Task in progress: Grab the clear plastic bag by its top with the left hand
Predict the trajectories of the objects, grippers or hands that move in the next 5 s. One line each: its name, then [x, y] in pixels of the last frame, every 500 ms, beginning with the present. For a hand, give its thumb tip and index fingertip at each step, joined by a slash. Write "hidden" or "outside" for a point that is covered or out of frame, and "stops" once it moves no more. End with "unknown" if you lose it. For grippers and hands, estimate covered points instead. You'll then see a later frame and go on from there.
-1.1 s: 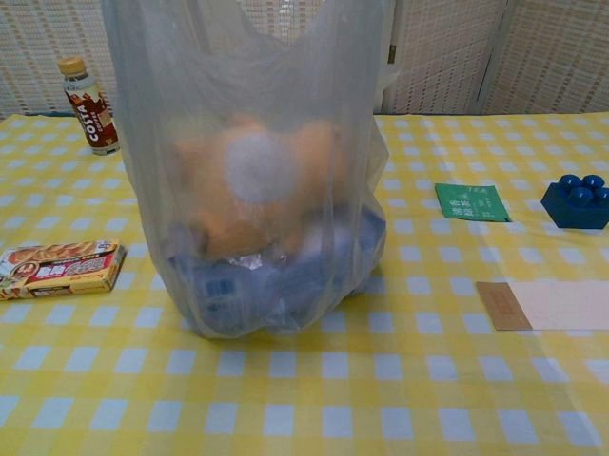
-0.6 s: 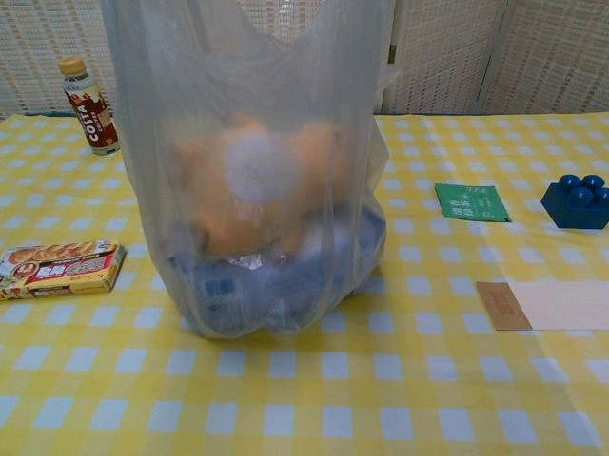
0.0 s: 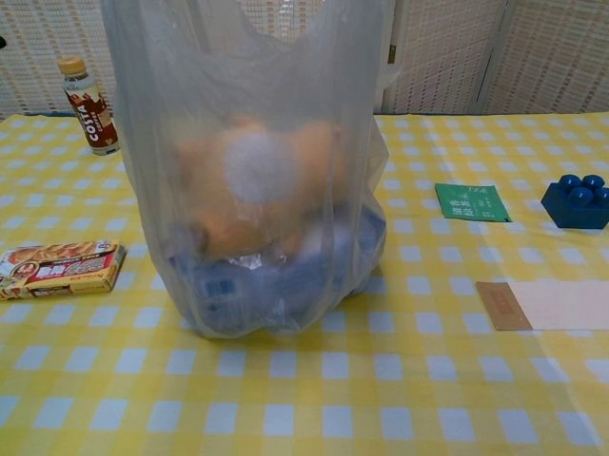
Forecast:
clear plastic bag: [252, 166] [250, 166] [250, 166] [250, 166] [250, 167] [251, 170] [253, 172] [256, 173] [260, 173] [263, 171] [274, 169]
left robot hand: [0, 128]/[5, 42] [0, 95]/[76, 18] [12, 96]/[95, 14] [73, 118]/[169, 8] [130, 140]/[238, 5] [166, 143]/[278, 6] [203, 143]/[313, 11] [222, 129]/[337, 6] [234, 110]/[362, 19] [259, 49]/[397, 17] [285, 7]/[431, 3]

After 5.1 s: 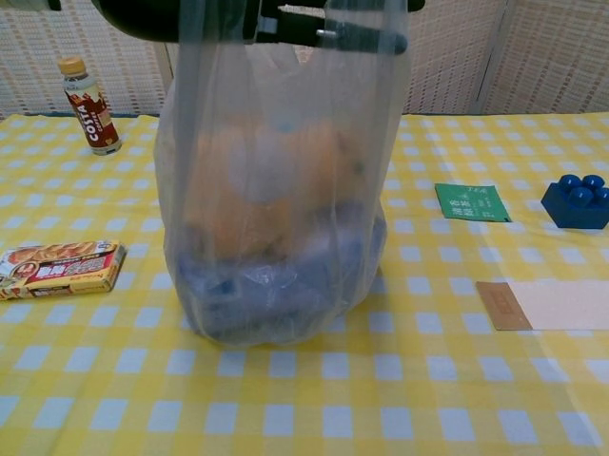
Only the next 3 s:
clear plastic bag: [277, 168] [277, 167] [276, 164] [270, 158] [258, 154] [249, 152] [230, 154]
orange plush toy: [264, 186] [264, 186] [264, 186] [264, 186] [264, 187] [262, 188] [242, 171]
blue and white tissue pack: [276, 265] [276, 265] [276, 265] [275, 265] [273, 265] [270, 266] [247, 268]
left robot hand: [290, 0]/[438, 0] [310, 0]/[432, 0] [320, 0]/[421, 0] outside outside outside outside

